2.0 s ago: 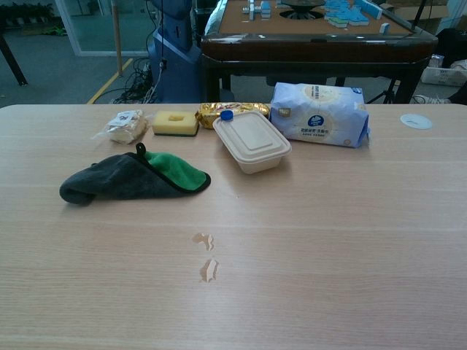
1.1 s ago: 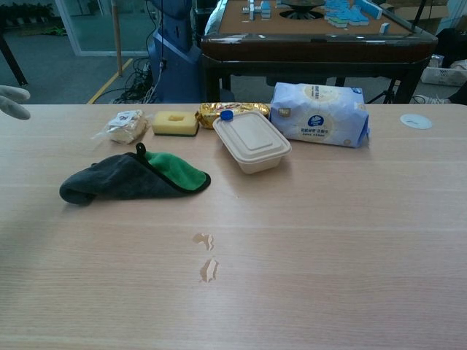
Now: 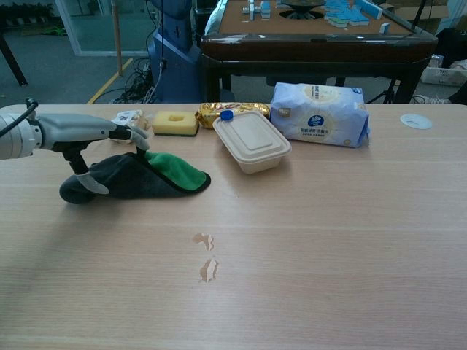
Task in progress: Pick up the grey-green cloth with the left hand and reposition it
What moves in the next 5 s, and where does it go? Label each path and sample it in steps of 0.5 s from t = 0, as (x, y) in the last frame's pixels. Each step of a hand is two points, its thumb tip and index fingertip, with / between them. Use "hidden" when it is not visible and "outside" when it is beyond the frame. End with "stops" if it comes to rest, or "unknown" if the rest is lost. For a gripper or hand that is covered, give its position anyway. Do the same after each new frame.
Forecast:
grey-green cloth: (136, 177) (136, 177) (123, 185) (126, 196) (129, 203) (132, 190) (136, 226) (126, 260) (150, 269) (171, 257) (176, 239)
five-fingered robot hand: (108, 192)/(147, 149) (111, 198)/(148, 161) (103, 202)/(128, 166) (116, 212)/(137, 178) (130, 215)/(145, 182) (136, 200)/(149, 162) (139, 236)/(158, 193) (117, 270)/(141, 232) (141, 283)/(168, 247) (169, 267)/(191, 232) (179, 244)/(194, 211)

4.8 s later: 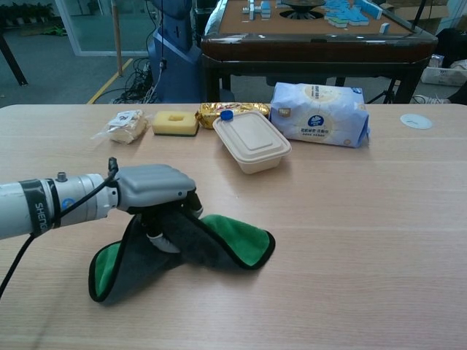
grey-green cloth: (179, 246) (172, 228) (182, 271) (178, 255) (166, 232) (156, 217) (161, 246) (167, 244) (162, 179) (160, 149) (174, 171)
beige food container with blue cap: (252, 141) (252, 141) (252, 141) (252, 141) (252, 141) (252, 141) (252, 141) (252, 141) (252, 141) (258, 142) (262, 143)
five-fingered robot hand: (180, 252)/(197, 218) (178, 232)/(190, 200) (190, 292)/(212, 252) (185, 266)/(203, 230) (173, 233)/(187, 203) (163, 221)/(175, 192) (172, 263)/(188, 227) (178, 260)/(193, 221) (172, 188)/(175, 149) (158, 152)/(171, 104) (142, 152)/(164, 89)

